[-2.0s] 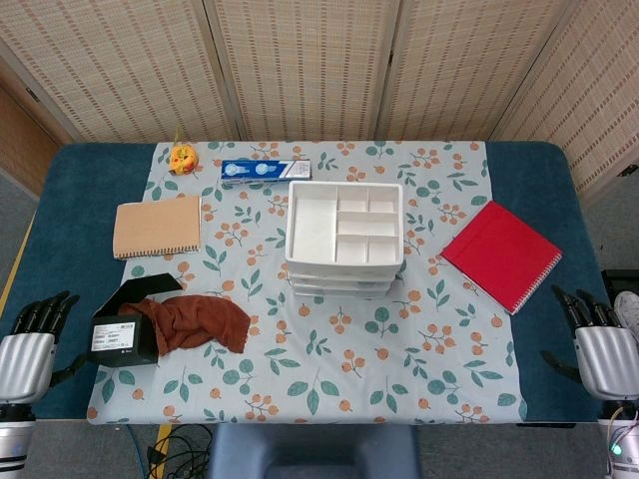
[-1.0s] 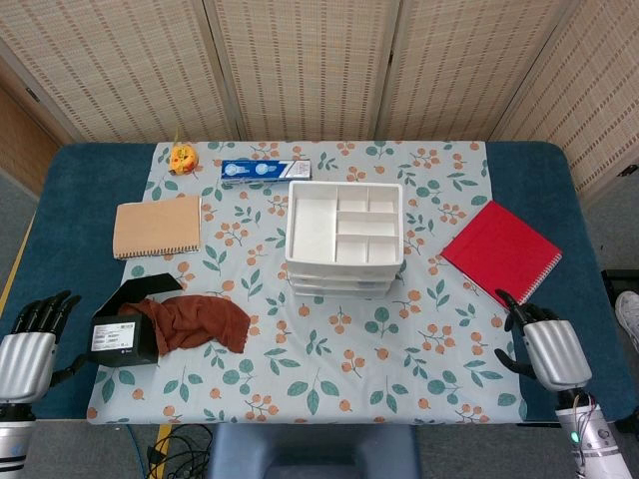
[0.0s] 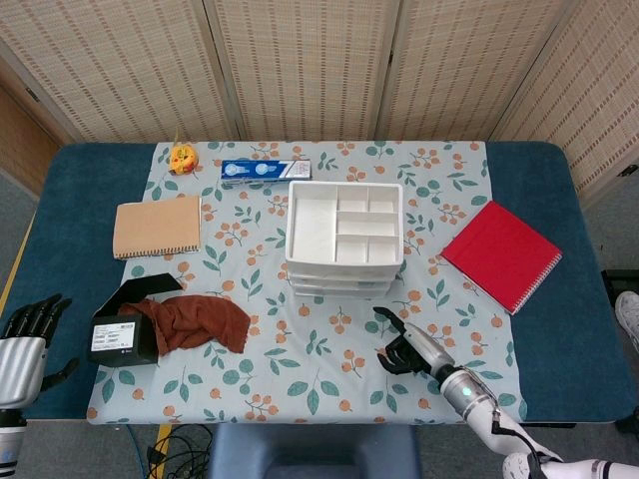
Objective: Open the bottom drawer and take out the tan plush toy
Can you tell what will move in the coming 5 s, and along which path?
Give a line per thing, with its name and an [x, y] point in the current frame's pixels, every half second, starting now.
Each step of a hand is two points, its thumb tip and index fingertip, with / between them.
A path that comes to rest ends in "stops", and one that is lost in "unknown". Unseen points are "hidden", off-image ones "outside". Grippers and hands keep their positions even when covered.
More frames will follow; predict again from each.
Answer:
clear plastic drawer: [340, 276] [340, 276] [340, 276] [340, 276] [340, 276] [340, 276] [339, 281] [337, 288] [337, 289] [337, 291] [336, 296]
left robot hand: [77, 359]/[71, 299] [74, 359]/[68, 299] [73, 358]/[67, 298] [74, 356]/[68, 297] [74, 356]/[67, 297] [73, 356]/[67, 297] [75, 357]/[69, 297] [78, 356]/[72, 296] [83, 355]/[78, 295] [86, 354]/[82, 295] [87, 353]/[83, 295]
right robot hand: [379, 354]/[374, 308] [355, 339]/[352, 303] [340, 325]/[339, 297] [332, 318]/[330, 293] [329, 318]/[326, 293] [326, 317]/[324, 293] [326, 323]/[321, 299] [326, 336]/[321, 309] [332, 347]/[324, 313] [353, 339]/[343, 304] [359, 341]/[346, 314]

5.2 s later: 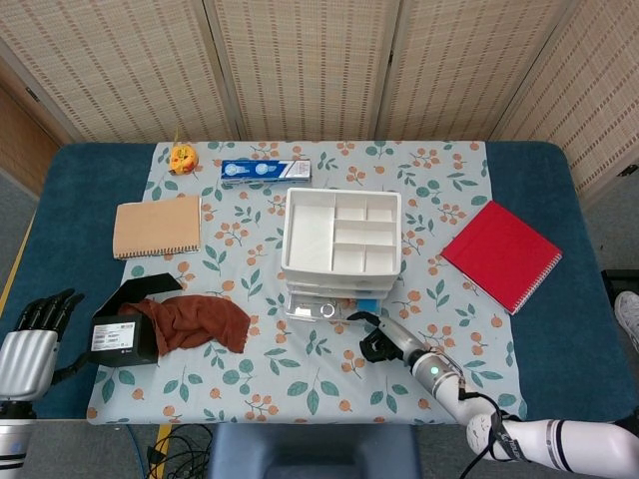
clear plastic drawer: [335, 298] [335, 315] [335, 326] stops
tan plush toy: [346, 297] [346, 312] [348, 321] stops
right robot hand: [361, 342]/[347, 318] [365, 362]/[348, 338] [367, 378]/[347, 353] [370, 376]/[354, 333] [366, 357]/[345, 316] [358, 342]/[337, 316] [354, 338]/[332, 317] [351, 337]/[330, 317] [349, 336]/[330, 316] stops

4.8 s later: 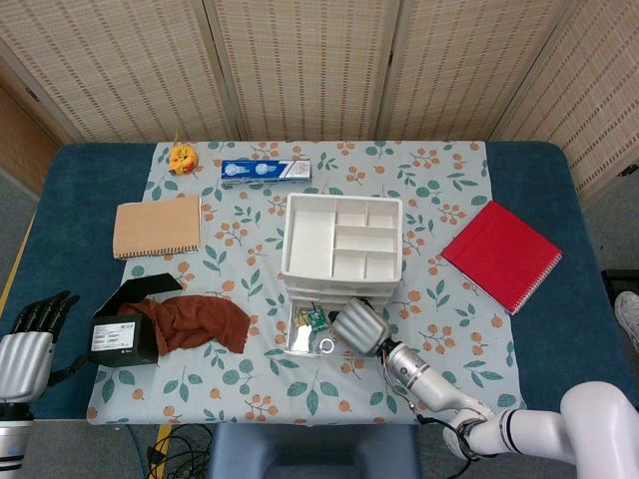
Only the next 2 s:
tan plush toy: [348, 323] [348, 323] [348, 323] [385, 321] [414, 313]
left robot hand: [85, 354]/[80, 295] [84, 354]/[79, 295] [85, 354]/[80, 294] [89, 352]/[85, 291] [96, 350]/[93, 290]
right robot hand: [347, 332]/[332, 318] [346, 331]/[333, 319] [345, 331]/[332, 319] [381, 328]/[371, 313] [412, 317]/[403, 301]

